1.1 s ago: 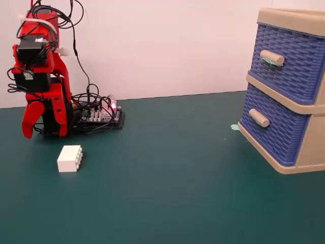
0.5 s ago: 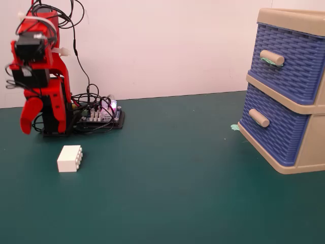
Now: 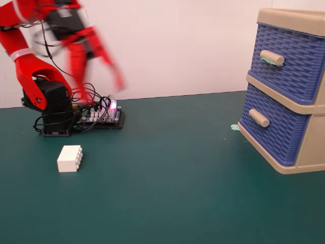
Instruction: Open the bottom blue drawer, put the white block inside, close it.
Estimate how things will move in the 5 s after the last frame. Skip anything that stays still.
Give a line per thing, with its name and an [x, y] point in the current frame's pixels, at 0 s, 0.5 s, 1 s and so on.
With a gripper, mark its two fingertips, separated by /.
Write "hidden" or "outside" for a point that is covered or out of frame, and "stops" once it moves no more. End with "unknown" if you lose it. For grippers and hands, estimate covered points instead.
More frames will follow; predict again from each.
blue drawer with beige handle: [303, 116] [303, 116] [303, 116] [303, 116] [303, 116] [293, 118] [270, 120] [257, 122] [246, 123] stops
gripper: [104, 110]/[127, 99] [185, 123]/[191, 102] [238, 135]/[239, 113] [264, 130]/[263, 110] [269, 119]/[269, 112] [270, 121]/[270, 115] [234, 131]/[235, 126] [210, 129]/[212, 117] [151, 123]/[167, 106] [60, 129]/[85, 128] [68, 163]/[92, 159]

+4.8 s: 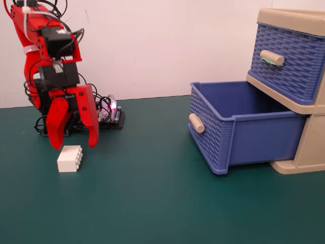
white block: [70, 159] [74, 159] [118, 101] [154, 55] hidden hidden hidden hidden hidden hidden hidden
blue drawer with beige handle: [246, 123] [246, 123] [246, 123] [246, 123] [246, 123] [246, 123] [262, 120] [303, 116] stops
gripper: [69, 157]/[94, 153] [72, 169]/[92, 164] [70, 163]/[84, 161] [194, 58]/[205, 50] [233, 86]/[248, 73] [163, 100]/[186, 93] [199, 118]/[216, 109] [268, 132]/[277, 115] [161, 54]/[189, 38] [21, 134]/[51, 131] [34, 145]/[57, 143]

